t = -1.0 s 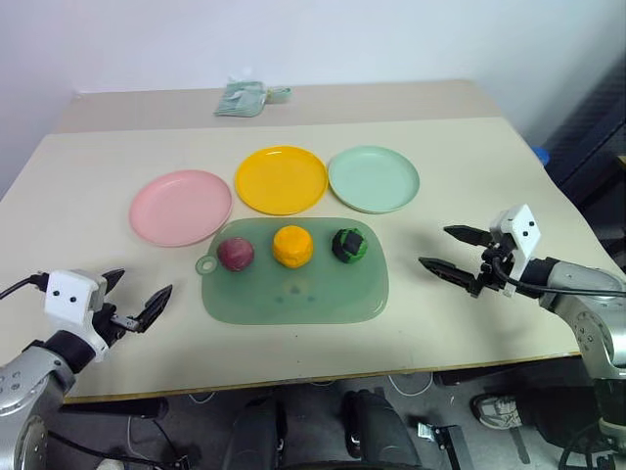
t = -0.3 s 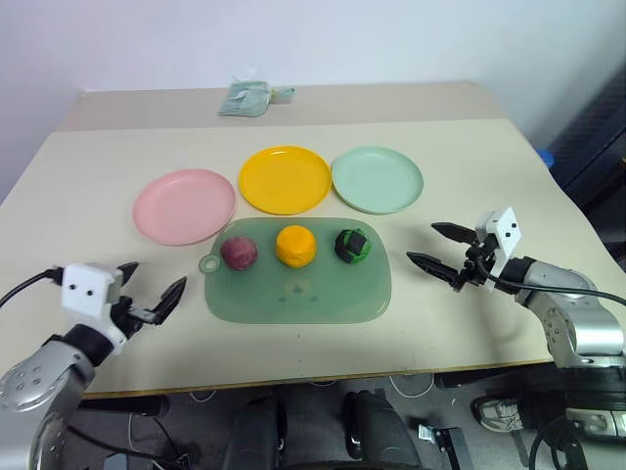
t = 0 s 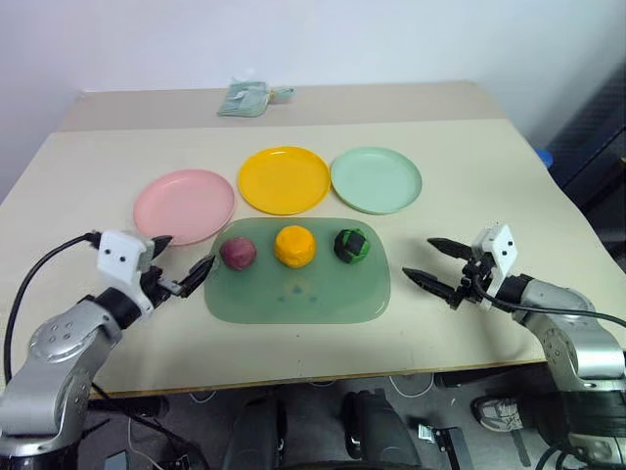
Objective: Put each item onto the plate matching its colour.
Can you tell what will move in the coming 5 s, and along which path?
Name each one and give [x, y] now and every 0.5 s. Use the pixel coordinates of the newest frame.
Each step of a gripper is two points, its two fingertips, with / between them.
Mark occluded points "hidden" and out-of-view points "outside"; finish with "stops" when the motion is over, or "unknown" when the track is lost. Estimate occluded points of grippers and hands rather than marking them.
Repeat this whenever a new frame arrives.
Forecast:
purple clay ball: [238, 253] [238, 253] [238, 253] [209, 207] [190, 208] [182, 211] [175, 214] [175, 214] [169, 217] stops
yellow clay ball: [294, 246] [294, 246] [294, 246] [294, 246] [294, 246] [294, 246] [294, 246] [291, 246] [280, 174] [286, 181] [288, 183]
left gripper: [173, 236]/[215, 255] [222, 234]/[254, 259] [229, 236]/[256, 256] [198, 195]/[229, 206] [174, 195]/[210, 200] [128, 214]/[177, 229] [179, 260]/[218, 290] [191, 266]/[227, 299] [193, 260]/[231, 291] [208, 259]/[244, 290] [224, 256]/[259, 289]
right gripper: [402, 268]/[426, 240] [351, 303]/[370, 258] [338, 301]/[359, 257] [337, 290]/[356, 248] [334, 281]/[354, 240] [318, 254]/[341, 214] [283, 259]/[307, 223] [281, 256]/[302, 229] [267, 185]/[290, 161] [289, 208]/[310, 183] [314, 233]/[334, 208]

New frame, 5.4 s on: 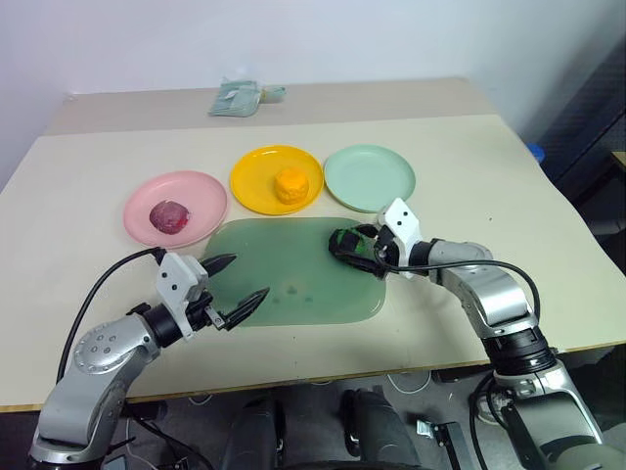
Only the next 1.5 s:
green and black clay ball: [346, 246] [357, 225] [373, 200] [386, 181]
left gripper: [237, 255]/[270, 288] [210, 258]/[246, 289] [178, 263]/[218, 290] [150, 266]/[193, 291]
right gripper: [334, 254]/[353, 227] [355, 248]/[373, 225] [379, 247]/[400, 218] [410, 256]/[431, 223]

